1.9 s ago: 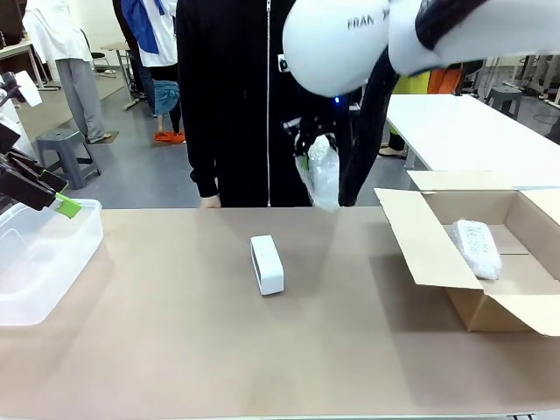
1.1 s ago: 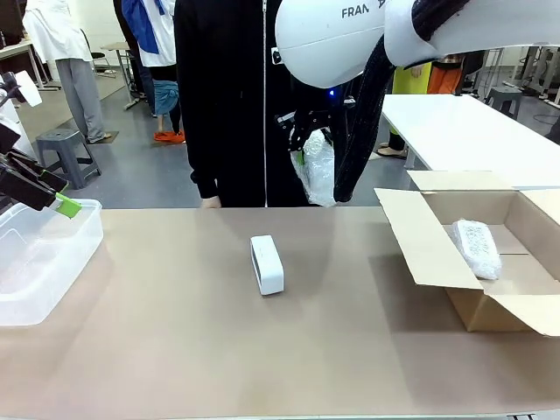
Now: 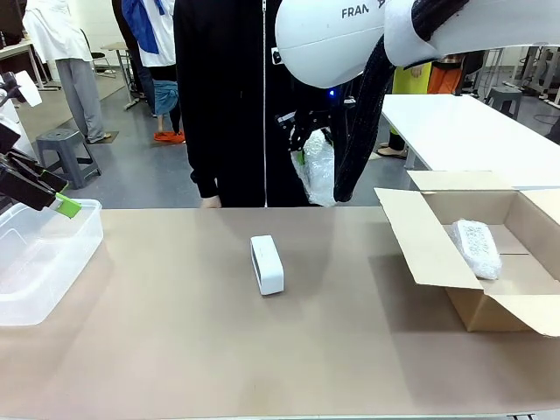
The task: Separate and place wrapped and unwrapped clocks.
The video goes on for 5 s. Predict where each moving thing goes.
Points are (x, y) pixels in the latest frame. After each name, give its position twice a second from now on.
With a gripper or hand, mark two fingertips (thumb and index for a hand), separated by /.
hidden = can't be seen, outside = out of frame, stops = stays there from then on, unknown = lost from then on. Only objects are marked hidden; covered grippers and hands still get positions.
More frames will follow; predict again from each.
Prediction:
bubble-wrapped clock: (317, 168) (431, 127) (523, 160) (530, 203) (520, 242) (515, 257) (537, 264) (544, 264) stops
robot's right gripper: (327, 153)/(302, 160) (435, 117)/(406, 120) (538, 145)/(504, 143) outside/(530, 183) (533, 233)/(505, 227) (534, 236)/(498, 229) (543, 231)/(493, 221) (537, 212)/(487, 202) (557, 161)/(499, 154) outside/(506, 137) outside/(505, 137)

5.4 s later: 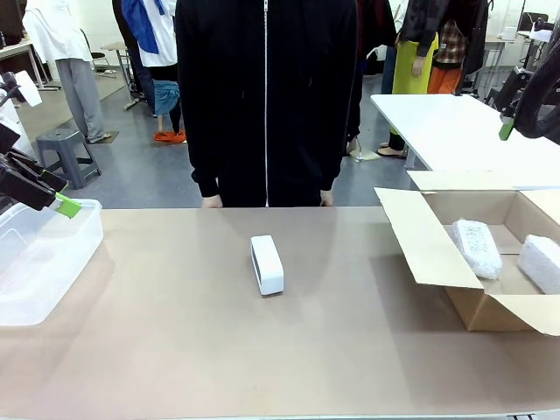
hand on the left: (220, 213)/(213, 222) (221, 213)/(214, 222) (222, 213)/(215, 222) (222, 213)/(215, 222) (222, 213)/(215, 222) (221, 213)/(214, 222) (221, 213)/(214, 222) (220, 212)/(213, 221) (219, 211)/(212, 220) (214, 210)/(207, 220) (208, 210)/(201, 220)
hand on the right: (322, 207)/(326, 216) (322, 207)/(326, 216) (323, 207)/(326, 216) (323, 207)/(326, 216) (323, 207)/(326, 216) (322, 207)/(326, 216) (322, 206)/(328, 213) (320, 123)/(329, 126) (286, 133)/(298, 148) (263, 166)/(275, 191) (260, 167)/(273, 190)
robot's right gripper: outside/(505, 137) outside/(505, 137) outside/(505, 137) (550, 143)/(493, 137) (416, 173)/(384, 183) (350, 179)/(336, 196) (363, 184)/(355, 204) (368, 190)/(362, 217) stops

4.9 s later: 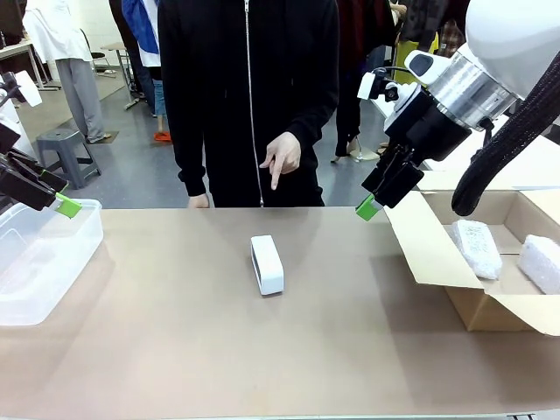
hand on the left: (208, 211)/(201, 220) (205, 207)/(198, 217) (216, 208)/(209, 219) stops
robot's left gripper: (76, 212)/(64, 190) (76, 212)/(64, 190) (135, 194)/(107, 183) (209, 208)/(170, 208) (205, 203)/(165, 204) (255, 215)/(211, 225) (277, 235)/(235, 247) (283, 241)/(243, 253) (276, 251)/(237, 261) (283, 252)/(245, 261) (282, 255)/(245, 264)

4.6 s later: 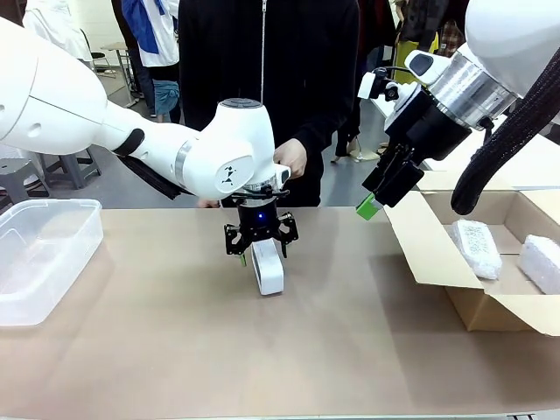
white unwrapped clock: (267, 265) (267, 265) (267, 266) (264, 263) (249, 236) (209, 195) (206, 188) (207, 190) (207, 190) (207, 190) (97, 183)
hand on the right: (268, 172)/(277, 198) (269, 173)/(278, 199) (268, 171)/(277, 197) (269, 161)/(278, 179) (301, 75)/(305, 84) (321, 206)/(326, 214) stops
robot's left gripper: (283, 253)/(245, 262) (281, 256)/(247, 264) (272, 259)/(257, 263) (274, 258)/(253, 263) (261, 230)/(238, 235) (232, 191)/(201, 193) (227, 181)/(196, 182) (229, 182)/(198, 183) (229, 181)/(198, 182) (229, 182)/(198, 183) (130, 166)/(97, 170)

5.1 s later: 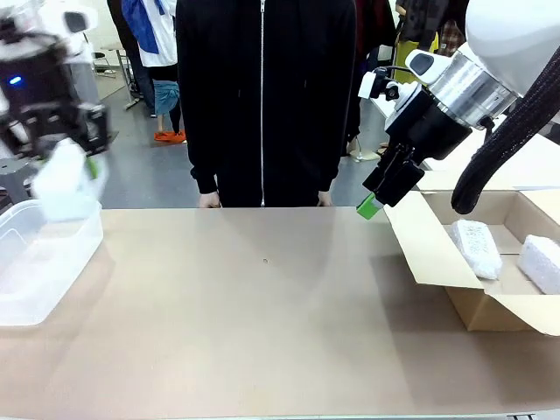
white unwrapped clock: (69, 181) (16, 231) (13, 221) (10, 223) (8, 229) (15, 238) (23, 244) (19, 266) stops
robot's left gripper: (96, 176)/(63, 180) (30, 227)/outside (31, 217)/outside outside (17, 225)/outside (25, 238)/(2, 237) (35, 240)/(10, 239) (42, 238)/(2, 235) (41, 238)/(1, 236) (16, 222)/outside outside

